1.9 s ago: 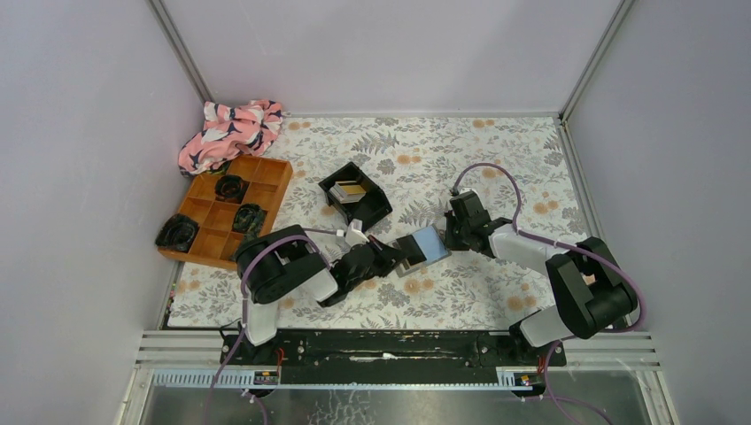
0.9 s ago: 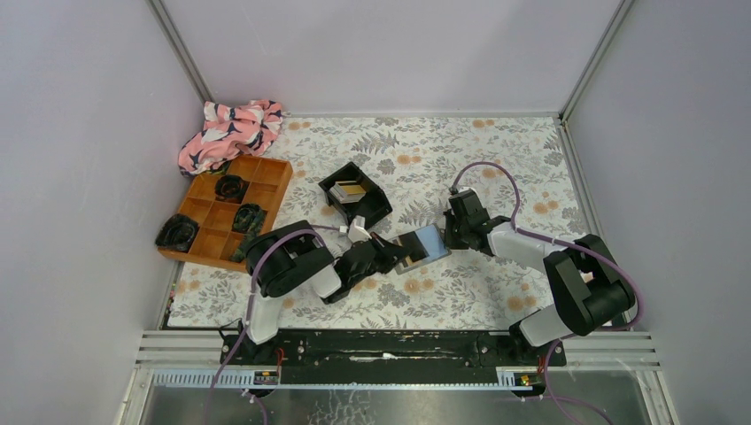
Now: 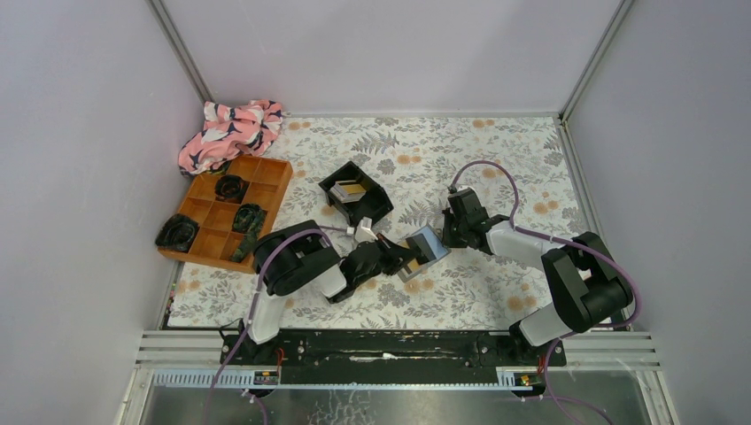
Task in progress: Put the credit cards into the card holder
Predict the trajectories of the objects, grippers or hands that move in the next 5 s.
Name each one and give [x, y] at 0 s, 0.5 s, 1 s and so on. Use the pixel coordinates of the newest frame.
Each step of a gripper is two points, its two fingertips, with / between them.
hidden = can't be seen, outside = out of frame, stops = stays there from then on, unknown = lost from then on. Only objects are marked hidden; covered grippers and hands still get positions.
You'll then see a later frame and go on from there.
grey card holder with blue sleeves: [420, 252] [419, 255] [417, 257] [410, 258] [407, 260] stops
robot's left gripper: [417, 251]/[417, 251] [423, 250]/[425, 247] [417, 258]/[424, 250] [406, 262]/[415, 255] [405, 252]/[415, 248] [380, 232]/[394, 226] [335, 220]/[358, 207] [313, 226]/[335, 209] stops
robot's right gripper: [443, 241]/[443, 241] [442, 241]/[442, 241] [439, 242]/[439, 242] [440, 244]/[440, 244] [439, 243]/[439, 243] [438, 226]/[438, 226] [395, 154]/[410, 151] [345, 154]/[352, 150] [340, 181]/[348, 175] [337, 187]/[347, 180] [340, 189]/[348, 185]

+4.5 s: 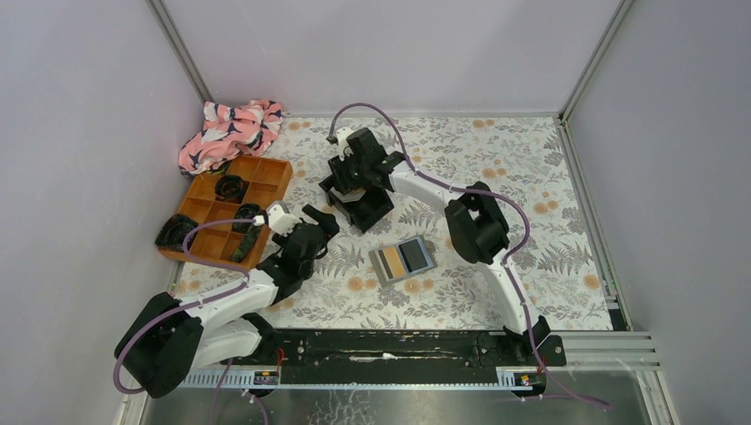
gold credit card: [351, 189] [351, 189] [349, 190] hidden [351, 187] [358, 180] [370, 198] [382, 223] [395, 249] [397, 248] [397, 237]
robot's left gripper: [312, 233]/[332, 215] [314, 232]/[333, 214] [314, 231]/[333, 214] [315, 229]/[333, 212] [313, 224]/[333, 208] [318, 212]/[340, 201] [345, 206]/[366, 209] [382, 231]/[393, 243] [392, 243]/[393, 245] [393, 240]/[393, 240] [393, 231]/[393, 231]
robot's right gripper: [337, 188]/[347, 181] [340, 189]/[347, 185] [336, 189]/[340, 187] [337, 186]/[338, 186] [346, 177]/[346, 177] [357, 170]/[357, 170] [384, 200]/[384, 200] [395, 228]/[395, 228] [399, 233]/[399, 233] [400, 229]/[408, 225] [406, 235]/[414, 232]

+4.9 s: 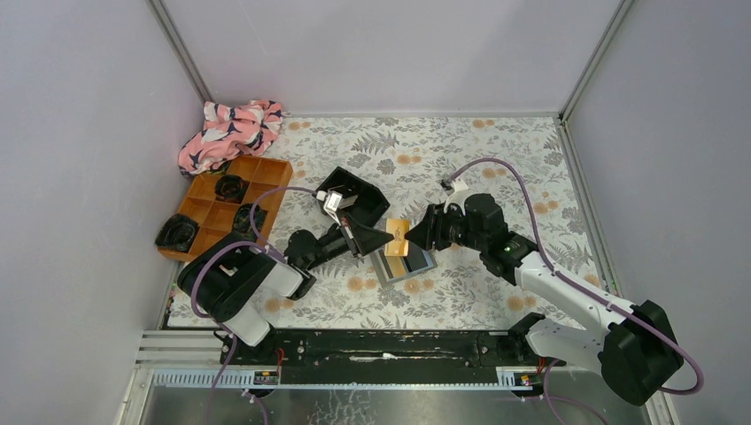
gold credit card: [397, 237] [399, 233] [400, 232] [400, 231] [399, 229] [420, 228] [426, 236] [425, 244] [428, 244] stops
robot's left gripper: [393, 232]/[393, 232] [395, 229]/[395, 229] [396, 228]/[396, 228] [396, 227]/[396, 227] [395, 226]/[396, 225] [387, 233]/[389, 232] [387, 250]/[390, 250] [389, 263]/[390, 263] stops
robot's right gripper: [406, 234]/[415, 231] [405, 234]/[410, 233] [405, 233]/[411, 231] [405, 236]/[410, 234] [402, 235]/[402, 235] [423, 225]/[423, 225] [438, 246]/[438, 246] [428, 249]/[428, 249] [431, 250]/[431, 250] stops

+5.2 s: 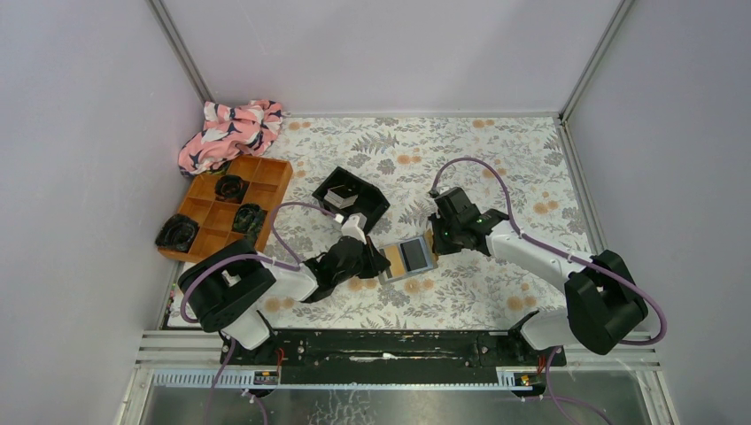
gold credit card: [433, 244] [434, 244] [434, 245] [433, 245] [430, 245] [419, 247] [406, 251] stops
robot's left gripper: [390, 262]/[390, 262] [391, 261]/[391, 261] [391, 262]/[391, 262] [391, 262]/[391, 262] [391, 262]/[391, 262] [392, 262]/[392, 262] [384, 264]/[384, 264] [376, 261]/[376, 261] stops
robot's right gripper: [434, 249]/[434, 249] [436, 248]/[436, 248] [434, 250]/[434, 250] [433, 251]/[433, 251] [430, 249]/[430, 249] [421, 249]/[421, 249] [409, 256]/[409, 256] [405, 259]/[405, 259] [410, 253]/[410, 253] [412, 254]/[412, 254] [413, 258]/[413, 258]

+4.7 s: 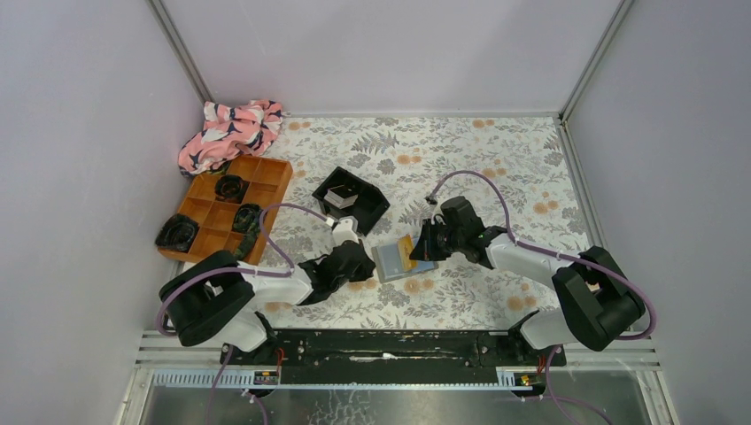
grey card holder with blue sleeves: [405, 258] [406, 258] [406, 257] [407, 258] [410, 258] [411, 259] [412, 260] [413, 261] [416, 261] stops

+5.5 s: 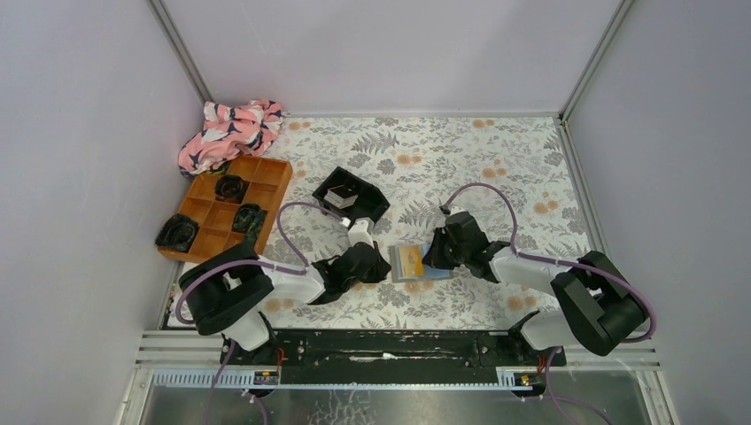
robot's left gripper: [390, 267]/[390, 267] [393, 268]/[393, 268] [381, 264]/[382, 264] [345, 237]/[356, 235] [304, 229]/[319, 221] [307, 229]/[320, 222] [316, 233]/[328, 226] [326, 225]/[336, 219] [327, 223]/[337, 216] stops
robot's right gripper: [423, 260]/[423, 260] [420, 263]/[420, 263] [419, 243]/[424, 242] [390, 195]/[401, 192] [342, 185]/[351, 181] [330, 188]/[339, 183] [332, 196]/[341, 191] [330, 198]/[338, 194] [332, 196]/[337, 194] [334, 194]/[336, 193] [343, 187]/[343, 187]

